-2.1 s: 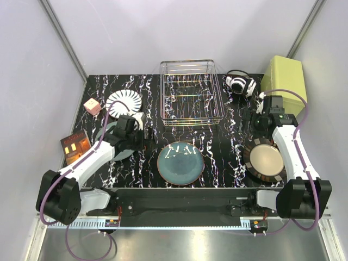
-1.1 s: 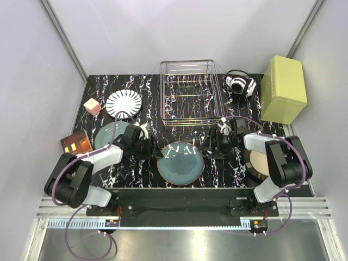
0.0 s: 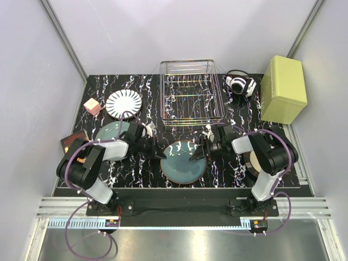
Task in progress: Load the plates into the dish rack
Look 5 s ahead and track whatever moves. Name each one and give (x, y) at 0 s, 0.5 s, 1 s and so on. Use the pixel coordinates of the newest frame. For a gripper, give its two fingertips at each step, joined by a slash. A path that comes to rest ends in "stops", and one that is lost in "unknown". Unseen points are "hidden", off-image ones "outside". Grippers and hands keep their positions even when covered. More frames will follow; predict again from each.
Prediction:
dark teal plate with white pattern: (184, 162) (184, 159) (185, 150) (195, 113) (207, 70) (208, 66) (208, 68) (209, 69) (209, 68) (208, 68) (206, 70)
robot's left gripper: (166, 157)/(166, 157) (167, 155)/(167, 155) (151, 135)/(159, 136) (131, 116)/(143, 121) (130, 122)/(142, 127) (131, 126)/(143, 130) (131, 127)/(143, 131) stops
robot's right gripper: (189, 160)/(194, 164) (194, 160)/(196, 160) (195, 150)/(195, 150) (203, 84)/(204, 84) (215, 68)/(216, 68) (220, 61)/(221, 61) (221, 64)/(222, 64) (220, 65)/(221, 65) (219, 65)/(220, 65) (217, 62)/(218, 62) (214, 67)/(215, 67)

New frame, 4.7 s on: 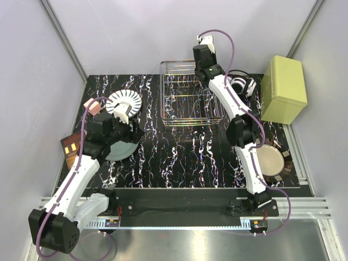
plain grey-green plate: (117, 141) (117, 141) (117, 141) (117, 141) (117, 141) (117, 141) (117, 141) (134, 148) (154, 152) (163, 152) (164, 155)
robot's left gripper: (132, 128)/(144, 132) (132, 129)/(144, 133) (132, 129)/(144, 133) (128, 128)/(144, 133) (97, 129)/(115, 129) (92, 134)/(107, 131) (95, 135)/(107, 132) (110, 143)/(115, 144) (129, 155)/(133, 156) (139, 157)/(141, 158) (141, 158)/(143, 159)
robot's right gripper: (215, 64)/(216, 64) (214, 72)/(215, 72) (211, 77)/(212, 77) (206, 77)/(220, 75) (192, 88)/(209, 84) (178, 136)/(190, 138) (175, 137)/(186, 139) (177, 144)/(188, 147) (180, 154)/(190, 161) (174, 143)/(183, 150) (174, 152)/(179, 156)

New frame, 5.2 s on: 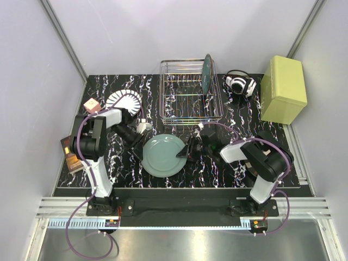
plain grey-green plate: (164, 156) (163, 153) (160, 115) (177, 67) (197, 42) (195, 58) (195, 66) (195, 70) (195, 73) stops
robot's left gripper: (141, 159)/(143, 159) (139, 156)/(143, 157) (120, 135)/(126, 137) (120, 131)/(127, 133) (122, 136)/(129, 137) (124, 138)/(131, 139) (120, 138)/(132, 139) (120, 139)/(133, 139) (118, 139)/(132, 139) (111, 137)/(127, 137) (107, 116)/(123, 116)
robot's right gripper: (177, 156)/(180, 157) (177, 150)/(177, 150) (177, 109)/(177, 109) (191, 67)/(191, 67) (204, 42)/(204, 42) (203, 55)/(203, 55) (202, 63)/(202, 63) (205, 67)/(205, 67) (202, 74)/(202, 74) (196, 74)/(207, 72) (201, 60)/(214, 59)

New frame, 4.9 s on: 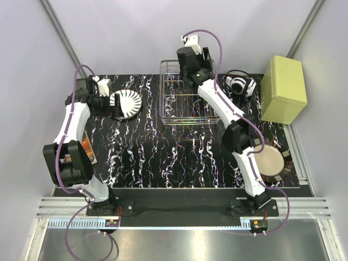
plain grey-green plate: (197, 74) (197, 74) (197, 74) (197, 74) (202, 74) stops
white plate with dark stripes: (123, 104) (123, 104) (123, 104) (123, 104) (123, 104) (123, 104) (123, 104) (124, 104) (125, 109) (128, 121) (132, 134)
robot's left gripper: (107, 115)/(123, 115) (107, 120)/(124, 121) (111, 127)/(126, 126) (111, 129)/(126, 129) (109, 130)/(125, 129) (104, 106)/(119, 105) (114, 105)/(125, 106) (124, 115)/(134, 121) (124, 114)/(130, 119) (129, 118)/(129, 118) (139, 144)/(139, 144)
robot's right gripper: (199, 63)/(212, 61) (204, 59)/(214, 58) (185, 63)/(185, 63) (189, 77)/(189, 77) (204, 71)/(204, 71) (180, 73)/(189, 70) (169, 77)/(183, 71) (170, 80)/(183, 75) (170, 83)/(184, 78) (171, 84)/(185, 78) (174, 90)/(187, 84)

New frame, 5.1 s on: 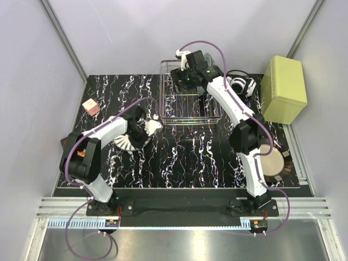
white plate with dark stripes: (132, 135) (154, 149) (172, 156) (178, 157) (178, 157) (179, 156) (181, 151) (181, 150) (176, 114) (180, 71) (197, 63)
robot's left gripper: (141, 148)/(141, 148) (162, 170)/(162, 170) (185, 175)/(185, 176) (177, 157)/(182, 170) (149, 160)/(159, 158) (161, 153)/(162, 152) (164, 153)/(164, 153) (158, 158)/(165, 154) (123, 122)/(139, 121) (113, 124)/(130, 121) (113, 128)/(130, 125)
robot's right gripper: (175, 90)/(189, 86) (195, 107)/(210, 105) (209, 133)/(225, 133) (205, 145)/(219, 147) (195, 154)/(203, 160) (190, 147)/(197, 153) (189, 152)/(194, 156) (191, 152)/(191, 153) (188, 113)/(189, 113) (189, 61)/(190, 61) (200, 63)/(202, 63)

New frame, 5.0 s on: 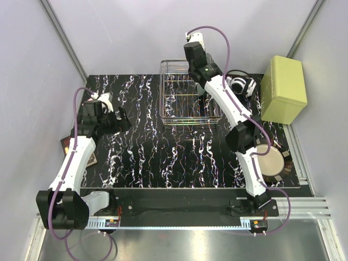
white plate with dark stripes: (197, 63) (195, 66) (194, 72) (195, 75) (199, 76) stops
beige plate with dark brown rim: (268, 160) (268, 160) (268, 160) (268, 160) (268, 160) (268, 160) (268, 160) (268, 160) (242, 160) (213, 161) (190, 163)
robot's left gripper: (113, 128)/(130, 125) (115, 129)/(132, 126) (113, 132)/(130, 128) (111, 133)/(128, 129) (121, 140)/(135, 134) (177, 143)/(191, 145) (228, 152)/(241, 155) (242, 154)/(252, 155) (239, 159)/(239, 159) (187, 151)/(187, 151) (168, 160)/(168, 160)
robot's right gripper: (200, 63)/(201, 63) (202, 64)/(203, 64) (199, 72)/(200, 72) (195, 74)/(203, 73) (202, 72)/(218, 69) (246, 89)/(269, 89) (260, 128)/(281, 131) (265, 132)/(287, 137) (263, 132)/(285, 138) (244, 135)/(262, 139) (214, 146)/(222, 152)

